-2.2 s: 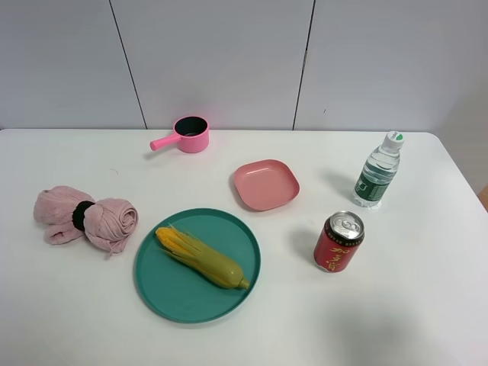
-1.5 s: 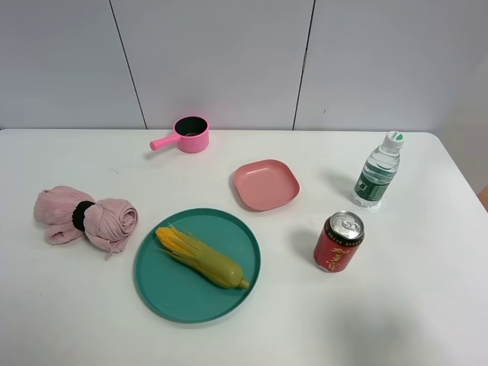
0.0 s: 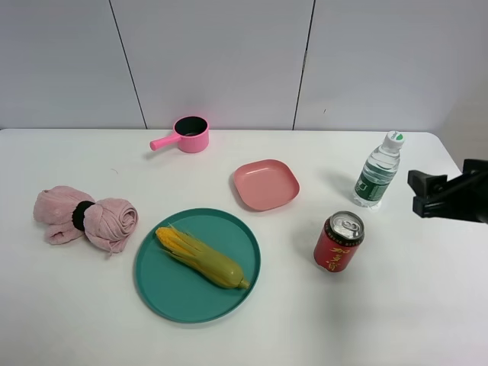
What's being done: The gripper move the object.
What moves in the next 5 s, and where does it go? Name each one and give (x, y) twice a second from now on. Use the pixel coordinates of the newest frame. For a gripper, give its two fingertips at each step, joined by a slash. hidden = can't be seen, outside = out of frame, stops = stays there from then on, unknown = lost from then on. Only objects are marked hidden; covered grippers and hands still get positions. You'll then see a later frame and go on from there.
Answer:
clear water bottle with green label: (377, 172) (377, 172) (377, 172) (377, 172) (377, 172) (377, 172) (377, 172) (376, 170) (374, 169) (377, 166) (381, 161)
black robot gripper: (411, 176)/(466, 164) (414, 192)/(466, 181) (406, 195)/(455, 186) (400, 192)/(453, 185) (397, 189)/(455, 185) (388, 185)/(444, 178) (381, 186)/(434, 178) (372, 180)/(422, 172) (364, 174)/(410, 166) (364, 170)/(404, 162) (369, 165)/(401, 159)

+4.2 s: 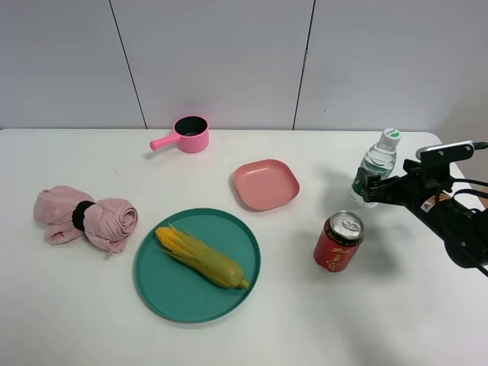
clear water bottle with green label: (374, 169) (378, 164) (383, 160) (368, 128) (291, 104) (190, 98) (168, 127) (167, 146) (168, 153) (168, 155) (171, 159)
black robot gripper: (361, 172)/(406, 164) (366, 168)/(403, 161) (371, 163)/(400, 158) (355, 135)/(383, 127) (278, 114)/(305, 103) (175, 107)/(201, 95) (155, 137)/(179, 125) (155, 155)/(178, 145) (155, 161)/(179, 151) (154, 163)/(180, 153) (154, 163)/(184, 151)

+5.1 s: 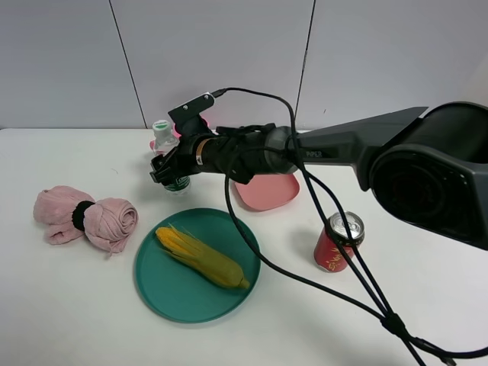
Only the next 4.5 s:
black robot gripper: (154, 163)/(185, 151) (138, 139)/(174, 127) (122, 114)/(164, 103) outside outside outside outside outside outside outside

